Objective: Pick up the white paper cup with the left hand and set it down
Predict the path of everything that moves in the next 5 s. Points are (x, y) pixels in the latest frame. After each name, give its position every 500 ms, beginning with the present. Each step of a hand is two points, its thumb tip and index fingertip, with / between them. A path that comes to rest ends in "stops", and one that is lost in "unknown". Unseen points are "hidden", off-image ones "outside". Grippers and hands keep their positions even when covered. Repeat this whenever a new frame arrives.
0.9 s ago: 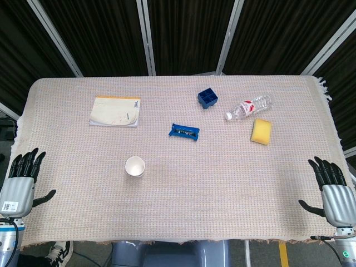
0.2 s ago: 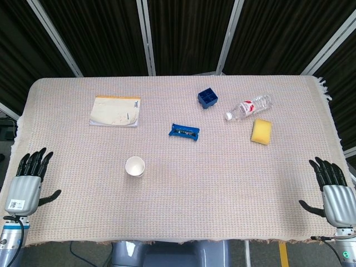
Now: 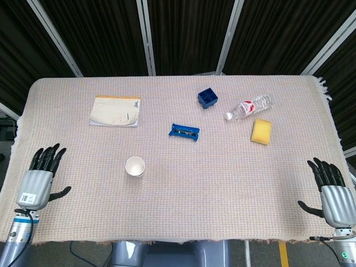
white paper cup: (135, 167) (135, 167) (135, 167) (135, 167) (136, 167) (141, 169) (127, 171) (110, 166) (110, 167) (110, 168) (114, 168)
left robot hand: (71, 187)/(66, 148) (103, 179)/(110, 145) (125, 179)/(133, 148) (129, 177)/(136, 150) (133, 176)/(137, 155) (139, 176)/(141, 159) (125, 178)/(126, 162) (111, 180)/(116, 145) (115, 177)/(120, 152) (114, 177)/(120, 153) (118, 176)/(122, 157)

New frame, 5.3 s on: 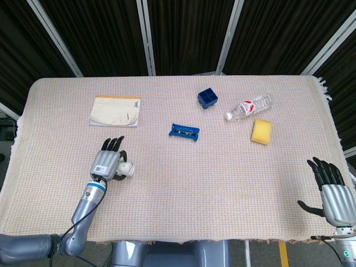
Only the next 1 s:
white paper cup: (121, 169) (133, 167) (128, 171)
left robot hand: (125, 176)/(126, 161) (139, 175)/(135, 160) (131, 177)/(127, 162)

